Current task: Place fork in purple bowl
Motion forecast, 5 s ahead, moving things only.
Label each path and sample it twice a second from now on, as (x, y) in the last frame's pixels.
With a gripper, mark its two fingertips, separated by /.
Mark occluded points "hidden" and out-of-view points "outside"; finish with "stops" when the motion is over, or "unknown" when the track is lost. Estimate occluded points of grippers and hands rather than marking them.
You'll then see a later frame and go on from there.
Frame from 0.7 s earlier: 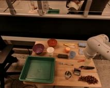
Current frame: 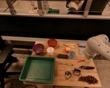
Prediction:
robot's right gripper: (86, 64)/(83, 52) (86, 64)/(83, 52) (86, 64)/(83, 52) (86, 64)/(83, 52) (84, 66)/(81, 53) (81, 67)/(78, 54) (79, 67)/(75, 55) (77, 69)/(73, 57) (75, 70)/(71, 58) (74, 71)/(71, 60) (71, 70)/(67, 58)

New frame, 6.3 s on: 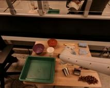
metal cup: (66, 72) (67, 72) (69, 73) (70, 73) stops
robot's right gripper: (64, 67)/(60, 56) (63, 67)/(59, 56) (63, 67)/(60, 56) (65, 66)/(62, 55) (65, 67)/(63, 57) (65, 67)/(63, 58) (65, 65)/(64, 58) (66, 65)/(65, 58) (66, 65)/(65, 59) (66, 62)/(65, 62) (65, 62)/(65, 61)

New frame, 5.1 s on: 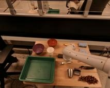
silver fork: (65, 63) (65, 62) (65, 60) (64, 59) (64, 57) (64, 56) (64, 54) (64, 53) (64, 52) (64, 52) (64, 51)
robot's right gripper: (65, 62)/(65, 61) (66, 60)/(66, 59) (67, 59)/(67, 58) (67, 56)/(67, 55) (66, 55)/(65, 54) (65, 54)/(65, 53) (64, 53)/(64, 52) (64, 52)/(64, 51) (63, 51)/(63, 50) (63, 50)/(62, 49) (63, 50)/(63, 49)

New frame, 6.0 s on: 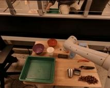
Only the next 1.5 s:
silver fork: (64, 49) (64, 48) (61, 45) (57, 45)
robot's right gripper: (64, 49)/(64, 48) (63, 48)/(63, 47) (60, 45)/(60, 44) (56, 45)/(56, 44)

